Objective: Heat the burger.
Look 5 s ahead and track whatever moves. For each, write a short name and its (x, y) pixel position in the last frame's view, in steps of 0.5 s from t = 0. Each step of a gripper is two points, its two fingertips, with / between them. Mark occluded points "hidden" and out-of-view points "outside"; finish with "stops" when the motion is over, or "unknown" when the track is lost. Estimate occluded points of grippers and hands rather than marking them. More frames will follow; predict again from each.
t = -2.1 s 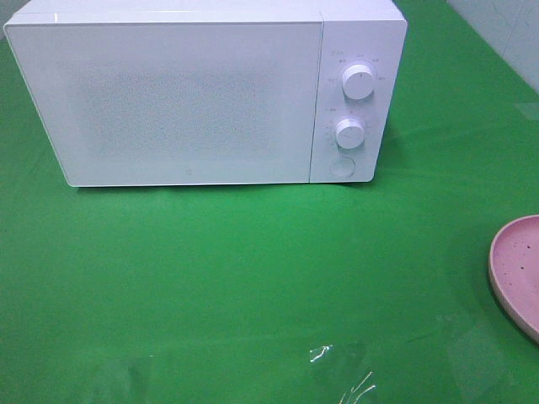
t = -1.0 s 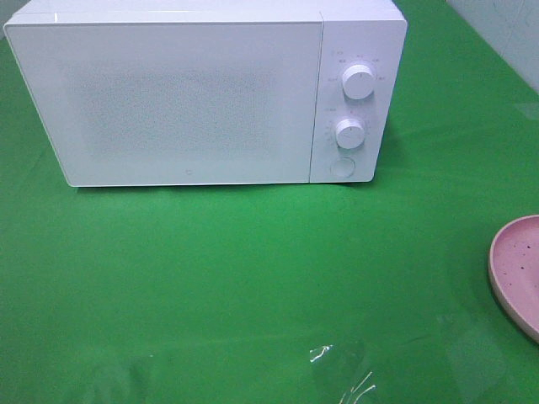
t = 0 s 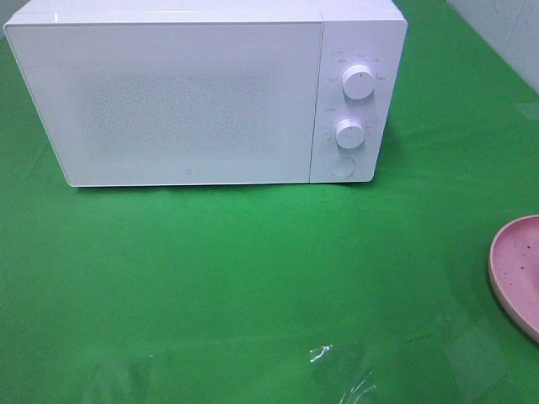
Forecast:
black robot gripper: outside outside outside (435, 101)/(440, 98) (390, 145)/(395, 142) (381, 170)/(385, 170) (384, 185)/(387, 189) (379, 195)/(381, 202) (364, 208)/(366, 215) (358, 190)/(359, 198) (360, 169)/(361, 176)

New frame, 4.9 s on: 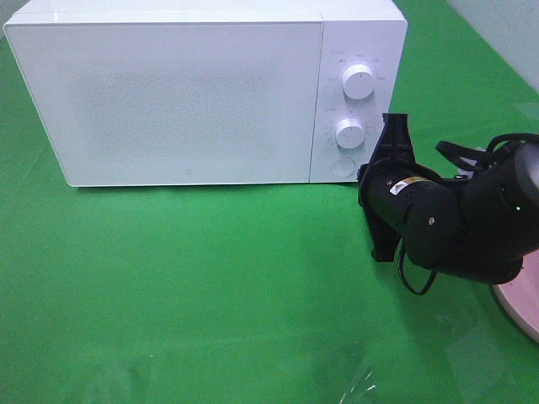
white microwave door: (171, 103) (171, 103) (171, 103) (171, 103) (171, 103) (165, 114) (149, 143) (115, 173) (96, 185) (91, 188) (88, 189)
black robot gripper: (362, 169)/(363, 177) (351, 168)/(352, 175) (349, 162)/(349, 168) (341, 163)/(342, 169) (341, 163)/(342, 170) (341, 163)/(342, 170) (340, 164)/(341, 171) (339, 164)/(340, 171) (336, 161)/(337, 168) (332, 155)/(334, 162) (329, 169)/(333, 175)

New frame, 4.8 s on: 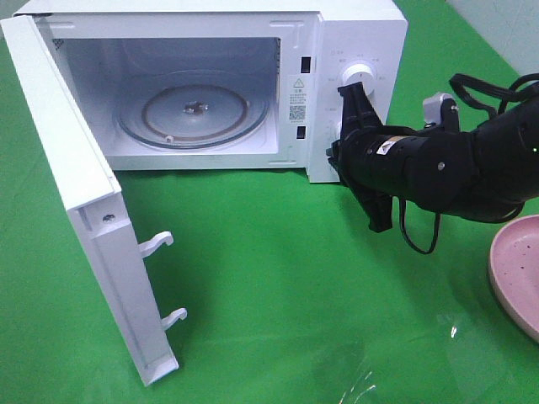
black robot gripper: (329, 151)/(332, 159) (330, 195)/(335, 200) (369, 233)/(386, 235) (454, 262)/(494, 256) (478, 272)/(529, 258) (468, 286)/(525, 273) (457, 306)/(521, 290) (473, 306)/(515, 294) (496, 302)/(512, 294) (513, 301)/(524, 293) (527, 296)/(533, 288)

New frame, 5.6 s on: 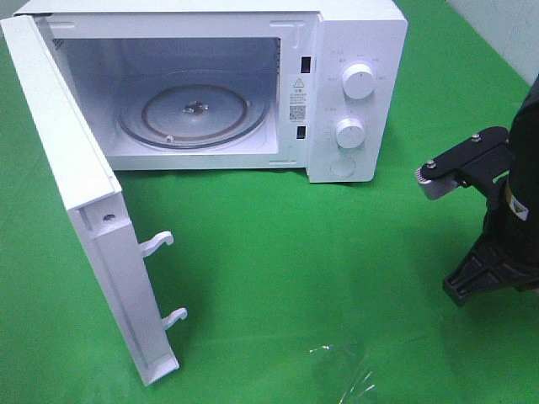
pink plate: hidden (537, 257) (522, 266) (482, 249) (440, 237) (390, 234) (356, 222) (321, 217) (297, 219) (281, 197) (261, 178)
burger: hidden hidden (537, 233) (492, 214) (438, 200) (372, 196) (332, 184) (296, 179) (273, 183) (258, 163) (240, 146)
black robot gripper: (537, 286)/(537, 280) (531, 311)/(537, 303) (518, 332)/(522, 322) (494, 315)/(497, 305) (461, 300)/(462, 289) (428, 292)/(429, 281) (406, 272)/(407, 261) (381, 256)/(383, 246) (367, 252)/(369, 242) (350, 227)/(352, 217) (325, 203)/(328, 193)

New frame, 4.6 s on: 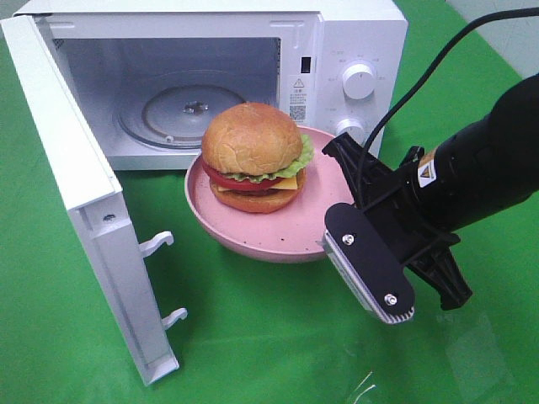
pink plate: (276, 192) (255, 174) (234, 160) (215, 147) (200, 138) (194, 130) (185, 122) (187, 116) (188, 110) (195, 110) (196, 110)
burger: (254, 157) (235, 142) (217, 128) (200, 115) (187, 106) (181, 99) (174, 92) (176, 88) (178, 83) (184, 83) (185, 83)
black robot gripper: (345, 221)/(348, 210) (317, 199)/(320, 189) (288, 184)/(290, 175) (261, 170)/(263, 162) (240, 163)/(242, 154) (226, 154)/(228, 145) (212, 146)/(214, 138) (207, 142)/(210, 133) (203, 137)/(206, 129) (207, 139)/(209, 129) (210, 148)/(210, 120)

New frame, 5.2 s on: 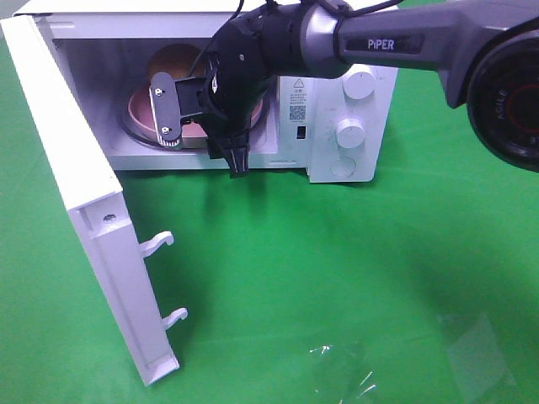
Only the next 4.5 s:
black robot gripper: (211, 151)/(210, 115) (221, 156)/(219, 110) (231, 161)/(229, 105) (268, 183)/(266, 120) (301, 207)/(303, 141) (354, 234)/(364, 202) (428, 254)/(438, 237) (487, 269)/(497, 264) outside outside

